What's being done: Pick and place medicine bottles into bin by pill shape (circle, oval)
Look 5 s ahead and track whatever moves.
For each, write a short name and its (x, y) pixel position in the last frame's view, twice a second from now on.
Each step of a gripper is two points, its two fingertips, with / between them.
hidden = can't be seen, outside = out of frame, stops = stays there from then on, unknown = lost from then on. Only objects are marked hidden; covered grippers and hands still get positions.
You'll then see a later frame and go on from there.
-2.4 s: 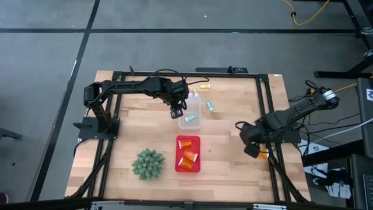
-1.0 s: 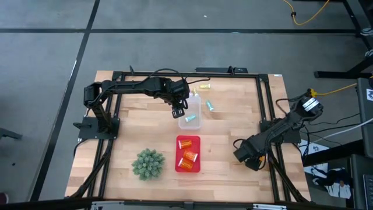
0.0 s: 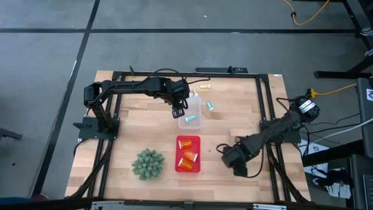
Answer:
small teal bottle: (210, 106) (210, 106) (210, 106) (210, 106) (210, 106) (210, 106) (210, 106) hidden hidden hidden (200, 92)
robot's left gripper: (180, 100)/(182, 106) (180, 100)/(181, 106) (180, 100)/(181, 106) (180, 100)/(181, 106) (179, 101)/(181, 107) (172, 102)/(174, 108) (161, 104)/(163, 110) (152, 108)/(154, 115) (152, 108)/(154, 114) stops
robot's right gripper: (238, 163)/(238, 156) (193, 154)/(192, 146) (190, 153)/(190, 143) (194, 146)/(195, 136) (213, 110)/(220, 101) (224, 94)/(232, 87) (215, 95)/(221, 89) (211, 104)/(215, 97) (208, 107)/(213, 101) (210, 105)/(213, 101) (207, 93)/(208, 91)

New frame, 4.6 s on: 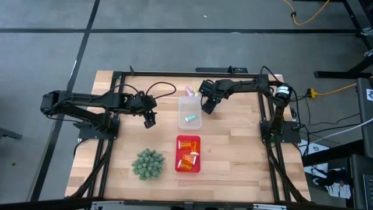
small teal bottle: hidden (200, 92) (191, 104) (189, 109) stops
robot's right gripper: (211, 103)/(213, 101) (201, 95)/(202, 93) (190, 107)/(191, 103) (190, 105)/(191, 100) (200, 82)/(203, 77) (204, 75)/(207, 71) (206, 77)/(208, 73) (203, 77)/(208, 69) (203, 83)/(207, 75) (204, 92)/(206, 83) (205, 91)/(207, 86)

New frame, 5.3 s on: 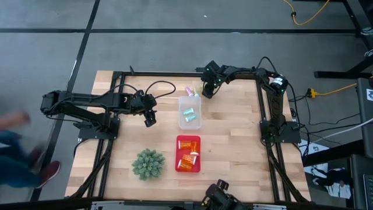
small yellow bottle: (205, 86) hidden (196, 101) (189, 114) (186, 117) (189, 117) stops
robot's right gripper: (205, 89)/(206, 87) (203, 85)/(204, 82) (195, 106)/(196, 104) (191, 113)/(192, 108) (190, 103)/(191, 98) (193, 84)/(196, 79) (190, 82)/(193, 78) (194, 88)/(198, 85) (194, 91)/(198, 88) (196, 94)/(200, 90) (198, 91)/(200, 89)

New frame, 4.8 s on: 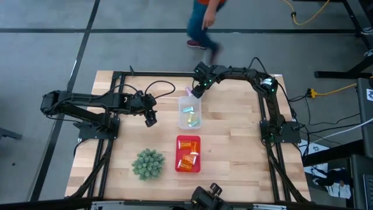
robot's right gripper: (197, 92)/(200, 89) (198, 87)/(199, 85) (188, 101)/(189, 99) (189, 105)/(190, 101) (186, 95)/(188, 90) (187, 85)/(191, 81) (187, 92)/(190, 88) (189, 91)/(193, 87) (192, 88)/(195, 84) stops

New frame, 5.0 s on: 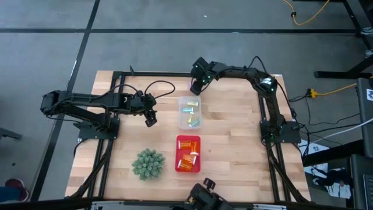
small pink bottle: (193, 86) (192, 93) (190, 105) (191, 112) stops
robot's left gripper: (154, 106)/(157, 111) (154, 106)/(157, 111) (154, 106)/(157, 111) (154, 106)/(157, 111) (154, 106)/(157, 111) (153, 106)/(156, 111) (153, 106)/(156, 111) (153, 106)/(156, 111) (151, 102)/(153, 108) (147, 105)/(148, 111) (149, 111)/(148, 118)
robot's right gripper: (194, 86)/(195, 84) (193, 94)/(194, 92) (193, 107)/(193, 105) (195, 109)/(196, 105) (201, 110)/(202, 106) (207, 103)/(208, 98) (217, 113)/(218, 109) (222, 119)/(222, 114) (230, 122)/(229, 116) stops

